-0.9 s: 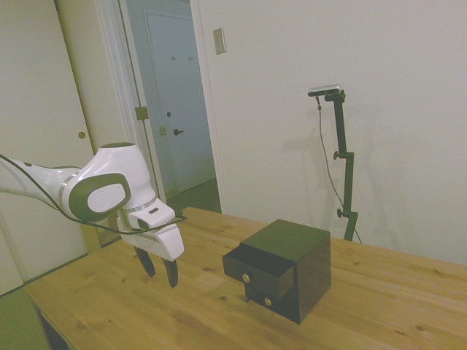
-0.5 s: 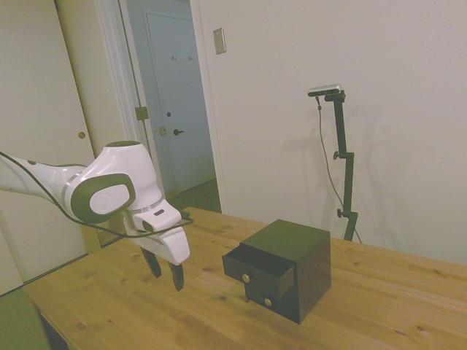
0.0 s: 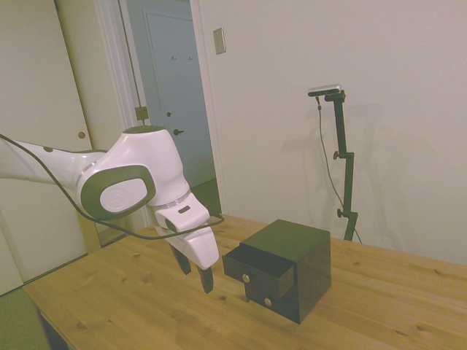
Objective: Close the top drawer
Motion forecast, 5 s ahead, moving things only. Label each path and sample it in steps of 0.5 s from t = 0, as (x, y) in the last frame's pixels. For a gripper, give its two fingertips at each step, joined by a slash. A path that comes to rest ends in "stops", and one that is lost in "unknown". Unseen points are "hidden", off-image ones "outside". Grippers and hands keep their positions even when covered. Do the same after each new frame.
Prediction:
black top drawer with brass knob: (262, 267) (262, 267) (262, 267) (262, 267) (262, 267) (264, 265) (268, 263) (272, 260) (276, 258) (279, 257) (280, 256)
gripper: (208, 287)/(189, 270) (225, 288)/(204, 271) (228, 283)/(211, 270) (226, 278)/(216, 271) (229, 273)/(228, 273) (238, 269)/(238, 269) (247, 267)/(247, 267) (254, 262)/(254, 262) (260, 260)/(260, 260) (264, 258)/(264, 258) (268, 255)/(268, 255)

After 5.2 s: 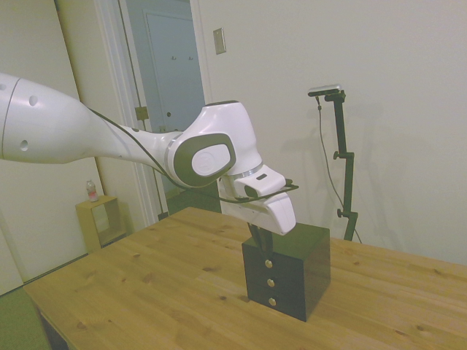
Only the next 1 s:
gripper: (268, 254)/(268, 254) (267, 252)/(267, 252) (249, 253)/(249, 253)

